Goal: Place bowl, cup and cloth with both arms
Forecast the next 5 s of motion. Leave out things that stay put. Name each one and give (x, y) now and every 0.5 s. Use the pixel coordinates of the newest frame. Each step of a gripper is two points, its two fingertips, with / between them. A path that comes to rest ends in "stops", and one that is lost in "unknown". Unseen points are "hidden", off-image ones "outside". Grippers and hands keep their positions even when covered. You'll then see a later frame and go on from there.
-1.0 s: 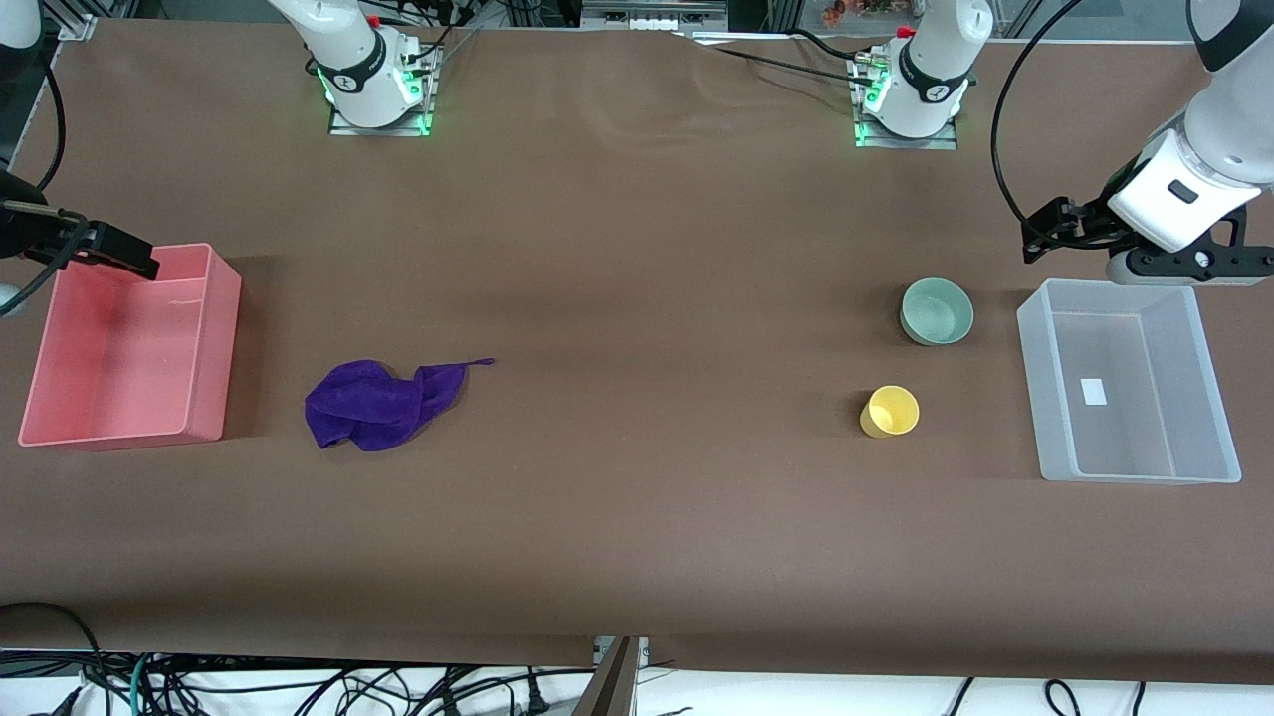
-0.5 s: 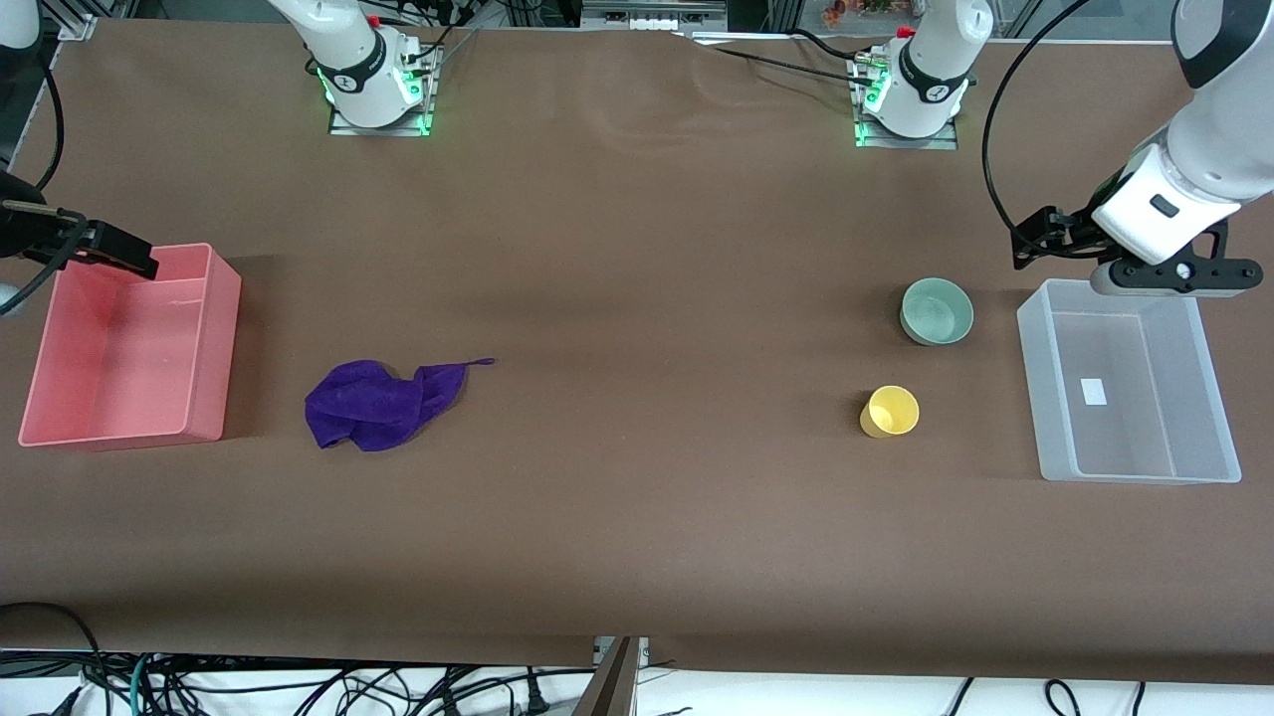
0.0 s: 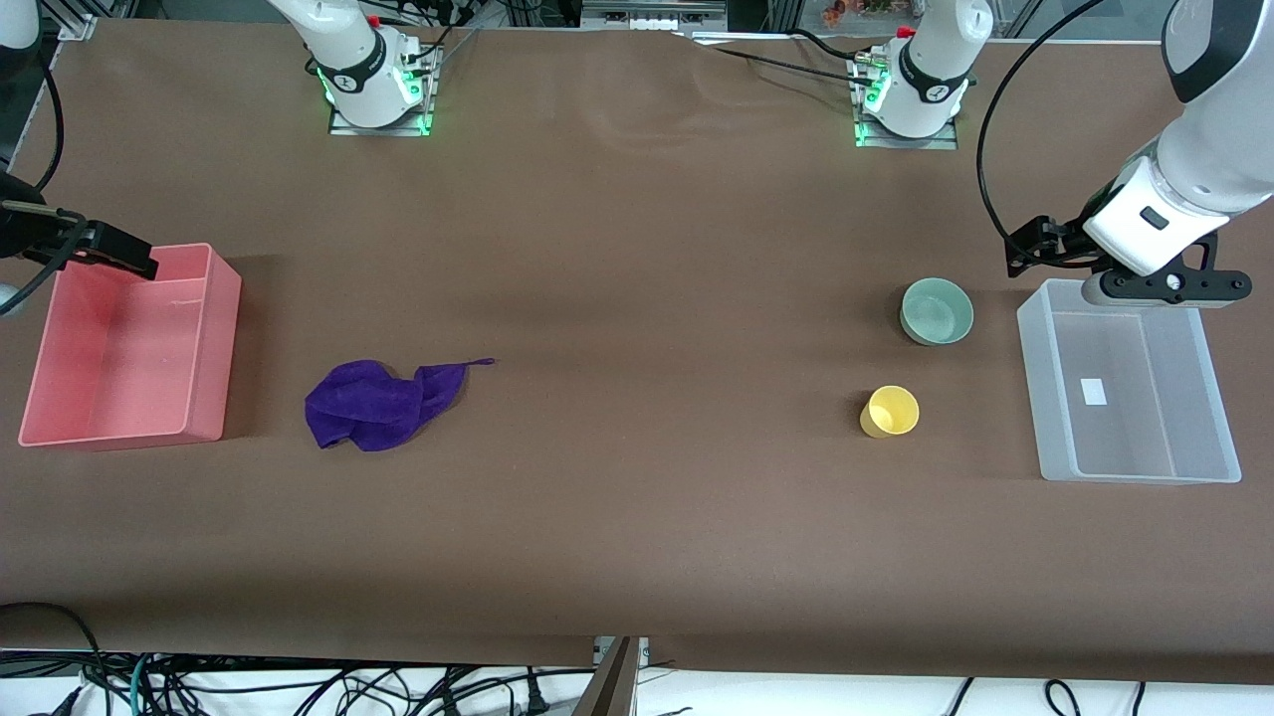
green bowl: (936, 310) (936, 310) (936, 310) (936, 310) (936, 310) (936, 310) (959, 309) (1052, 306) (1120, 326) (1093, 363) (1095, 364)
robot's left gripper: (1012, 269)/(1089, 271) (1008, 254)/(1083, 256) (987, 267)/(1047, 292) (946, 305)/(984, 345) (935, 314)/(968, 355) (936, 330)/(946, 348) (970, 344)/(971, 345) (1085, 338)/(1086, 339) (1164, 360)/(1166, 361) (1112, 380)/(1127, 396) (1119, 369)/(1160, 418)
robot's right gripper: (70, 263)/(151, 271) (103, 281)/(179, 289) (190, 339)/(255, 342) (271, 389)/(328, 389) (312, 418)/(366, 419) (327, 432)/(378, 433) (352, 430)/(375, 430) (363, 428)/(364, 428) (355, 423)/(356, 423) (345, 416)/(358, 418) (332, 396)/(378, 410)

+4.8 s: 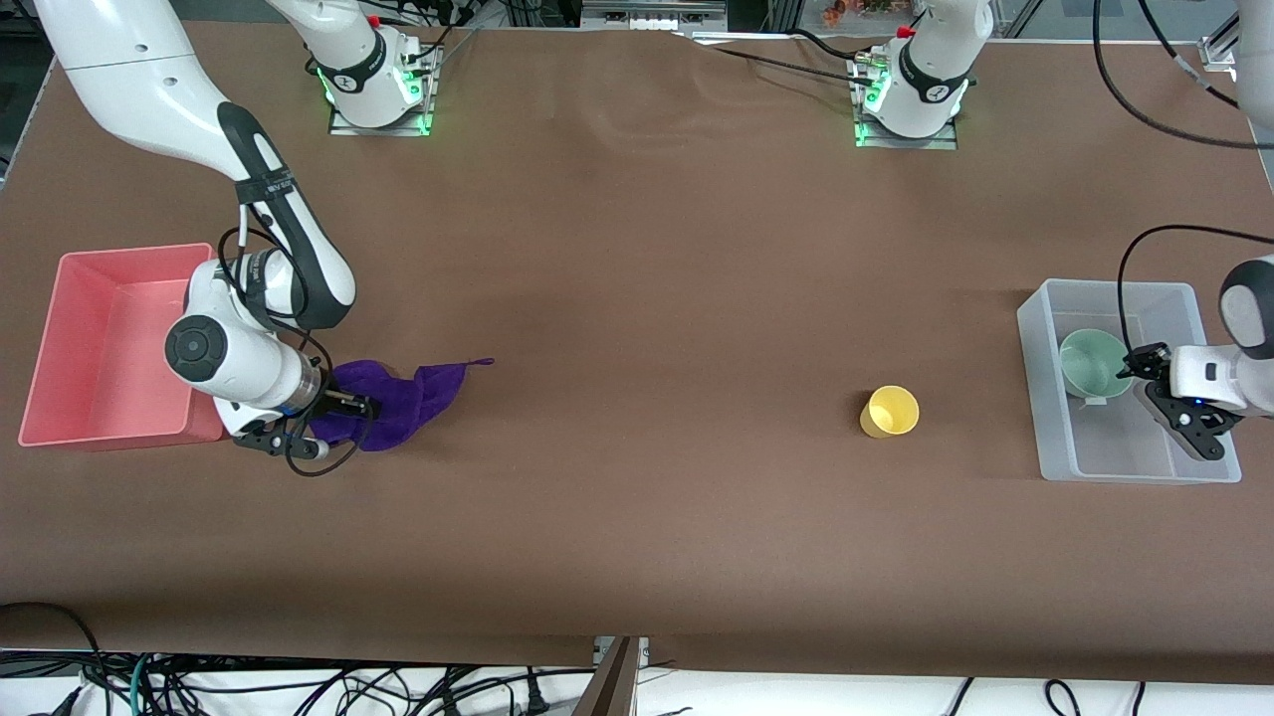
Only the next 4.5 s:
yellow cup: (890, 412) (890, 412) (890, 412) (890, 412) (947, 396) (1018, 376) (1089, 356) stops
purple cloth: (384, 404) (384, 404) (382, 402) (335, 408) (283, 397) (230, 382) (177, 367) (165, 364) stops
robot's left gripper: (1123, 374)/(1159, 414) (1031, 379)/(1080, 423) (913, 409)/(960, 438) (890, 418)/(912, 431) (915, 420)/(916, 421) (1073, 388)/(1075, 389) (1128, 370)/(1130, 371) (1124, 357)/(1148, 377) (1106, 317)/(1170, 348) (1046, 280)/(1126, 293)
robot's right gripper: (335, 405)/(373, 413) (338, 387)/(378, 404) (358, 396)/(363, 397) (319, 398)/(320, 398) (98, 320)/(99, 319) (10, 295)/(12, 294) (87, 324)/(104, 322) (9, 319)/(83, 298) outside/(61, 296) (39, 276)/(126, 265)

